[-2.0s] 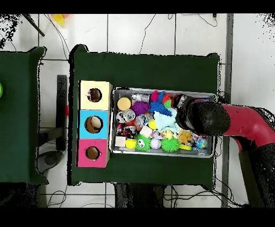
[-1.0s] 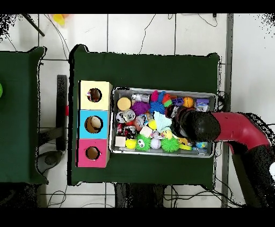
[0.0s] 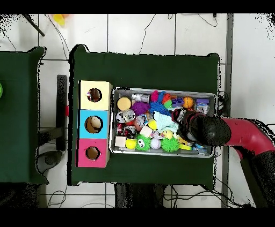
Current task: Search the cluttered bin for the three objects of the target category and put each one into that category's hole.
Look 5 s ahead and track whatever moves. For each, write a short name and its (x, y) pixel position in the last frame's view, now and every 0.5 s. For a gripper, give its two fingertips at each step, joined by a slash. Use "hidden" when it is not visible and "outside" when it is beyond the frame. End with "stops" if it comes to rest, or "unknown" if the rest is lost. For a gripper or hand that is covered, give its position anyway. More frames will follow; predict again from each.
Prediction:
gripper: (174, 111)/(182, 114) (176, 112)/(184, 115) (174, 112)/(181, 115) (178, 113)/(186, 115) (183, 113)/(191, 115) (189, 114)/(197, 115) (200, 116)/(208, 116) (198, 119)/(207, 119) (192, 118)/(200, 117) (191, 118)/(199, 117) (194, 119)/(202, 119)

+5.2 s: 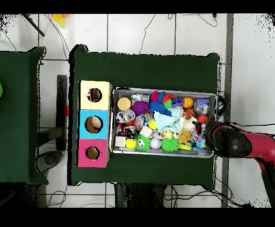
gripper: (197, 121)/(205, 121) (199, 125)/(207, 125) (192, 131)/(200, 131) (189, 131)/(196, 131) (186, 129)/(194, 128) (196, 130)/(205, 129) (203, 130)/(211, 129) (193, 130)/(201, 129) (188, 129)/(195, 128) (190, 130)/(198, 129) (195, 129)/(195, 129)

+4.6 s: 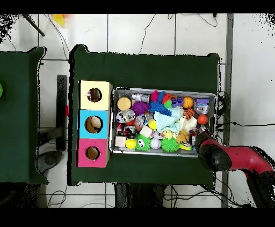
multicolored polka-dot sock: (198, 134) (199, 134) (200, 135) (198, 133) (175, 123) (145, 113) (125, 106) hidden hidden hidden hidden
gripper: (192, 130)/(197, 129) (196, 129)/(196, 129) (200, 128)/(200, 128) (201, 127)/(201, 127) (181, 115)/(181, 115) (151, 105)/(151, 105) (134, 99)/(134, 99) (117, 97)/(117, 97) (111, 97)/(111, 97) (113, 92)/(113, 92) (110, 78)/(110, 78)

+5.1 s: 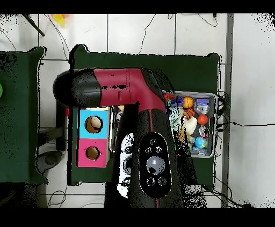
gripper: (107, 75)/(107, 75) (104, 69)/(104, 69) (110, 73)/(110, 73) (115, 79)/(115, 79) (110, 82)/(110, 82) (103, 90)/(103, 90) (103, 92)/(103, 92) (100, 94)/(100, 94) (89, 95)/(89, 95) (93, 89)/(93, 89) (98, 88)/(98, 88)

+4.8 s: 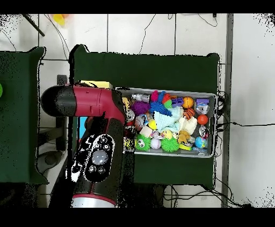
gripper: (97, 88)/(97, 88) (99, 86)/(99, 86) (103, 83)/(103, 83) (111, 84)/(111, 84) (102, 88)/(102, 88) (78, 97)/(78, 97) (82, 94)/(82, 94) (95, 91)/(95, 91) (99, 93)/(99, 93) stops

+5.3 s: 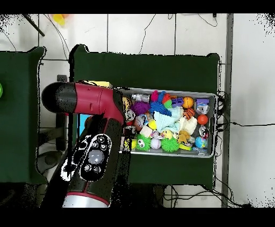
gripper: (98, 89)/(98, 89) (94, 83)/(94, 83) (99, 81)/(99, 81) (113, 80)/(113, 80) (107, 82)/(107, 82) (97, 83)/(97, 83) (101, 81)/(101, 81) (108, 80)/(108, 80) (107, 84)/(107, 84) (106, 89)/(106, 89) (101, 91)/(101, 91)

